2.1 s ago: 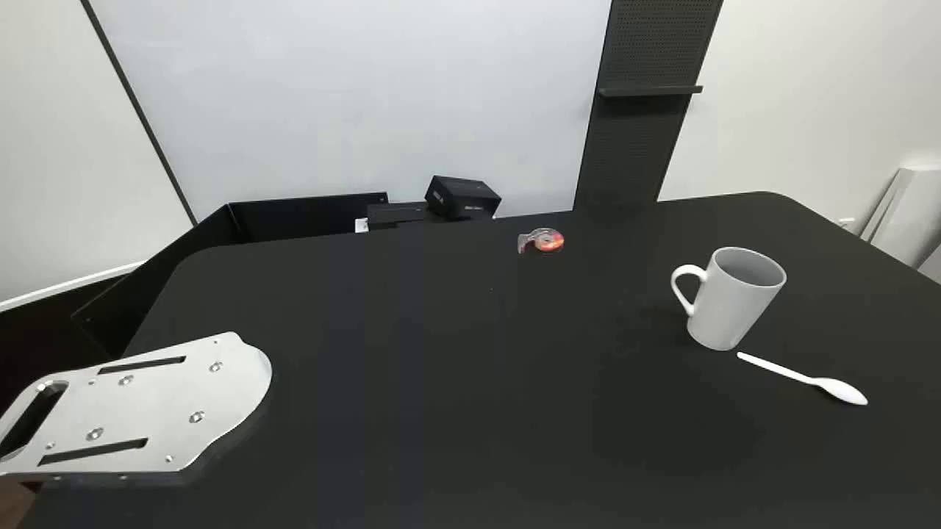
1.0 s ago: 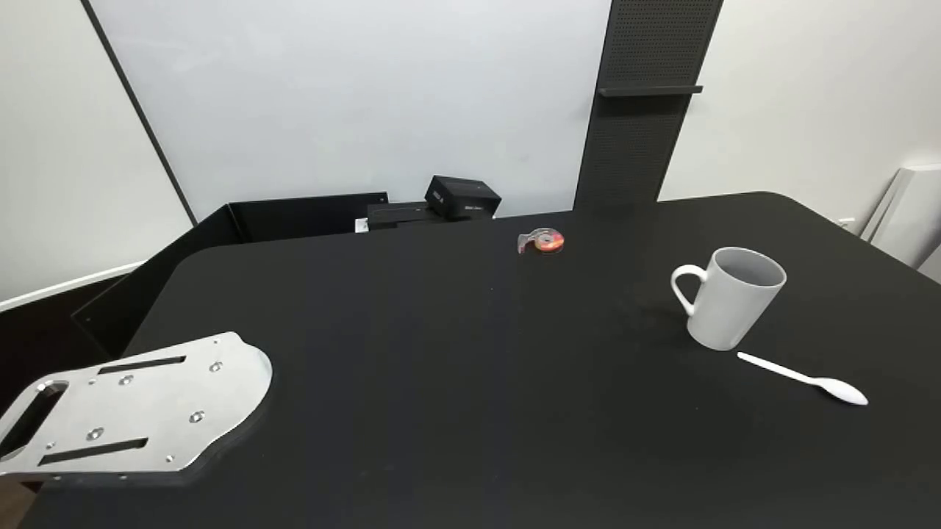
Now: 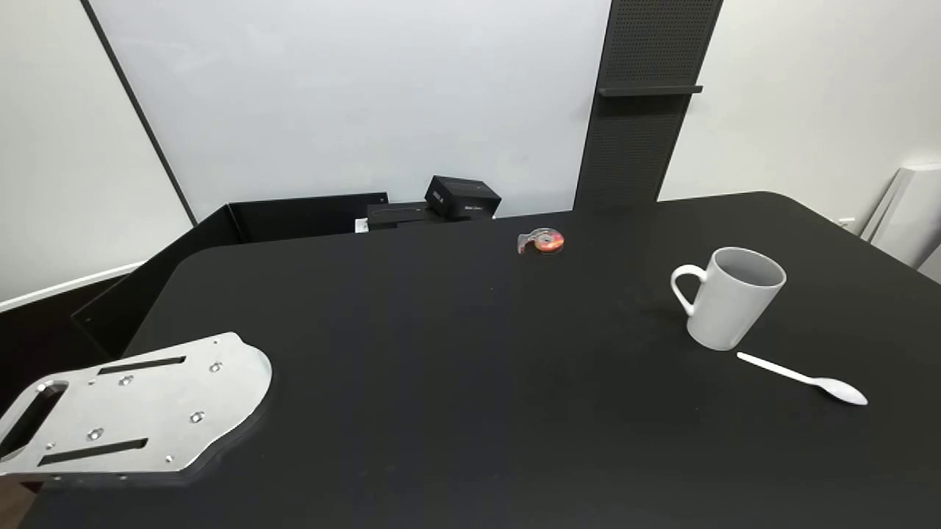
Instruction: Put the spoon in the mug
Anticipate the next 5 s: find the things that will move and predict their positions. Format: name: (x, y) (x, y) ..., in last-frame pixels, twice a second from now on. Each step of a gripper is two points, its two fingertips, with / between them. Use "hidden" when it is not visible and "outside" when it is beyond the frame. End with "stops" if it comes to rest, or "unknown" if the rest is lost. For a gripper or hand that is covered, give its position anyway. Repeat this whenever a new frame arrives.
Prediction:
gripper: outside (909, 253)/(935, 297) (861, 269)/(874, 308) (849, 280)/(851, 319) (849, 282)/(851, 322) (849, 286)/(853, 327) (838, 297)/(838, 338) (827, 322)/(828, 366) (846, 348)/(848, 394) (830, 345)/(834, 394) (818, 353)/(825, 403)

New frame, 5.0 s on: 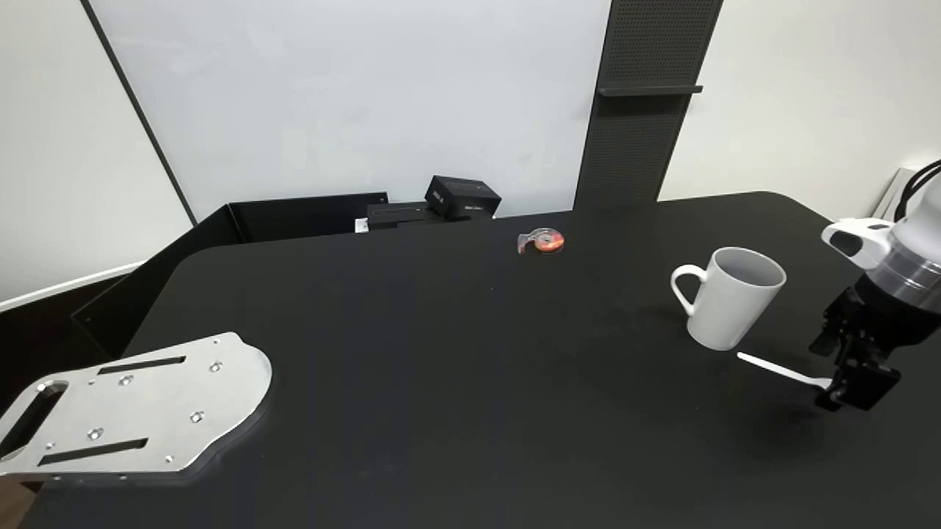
white plastic spoon: (807, 381) (807, 381) (811, 378) (818, 373) (841, 355) (877, 319) (888, 274) (893, 235) (862, 230) (830, 225) (803, 238)
gripper: (818, 353)/(825, 403) (813, 359)/(821, 407) (809, 366)/(812, 391) (814, 370)/(815, 381) (840, 354)/(840, 363) (882, 321)/(881, 327) (895, 280)/(890, 280) (914, 240)/(907, 235) (878, 229)/(868, 221) (831, 236)/(820, 228) (803, 248)/(792, 240)

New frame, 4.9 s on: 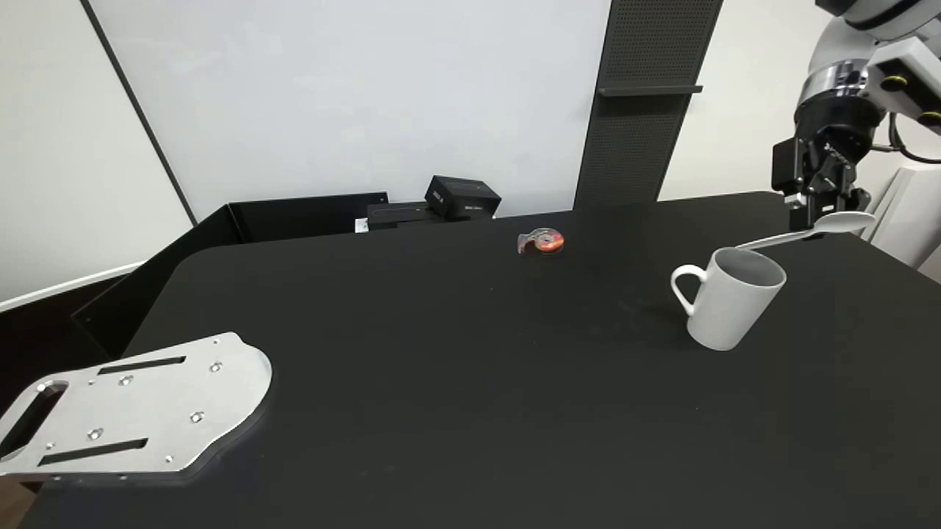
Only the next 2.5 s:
white plastic spoon: (807, 234) (790, 250) (773, 282) (766, 292) (759, 301) (753, 310)
gripper: (810, 244)/(798, 236) (793, 262)/(781, 254) (787, 286)/(772, 276) (793, 267)/(752, 242) (794, 225)/(749, 207) (784, 197)/(753, 200)

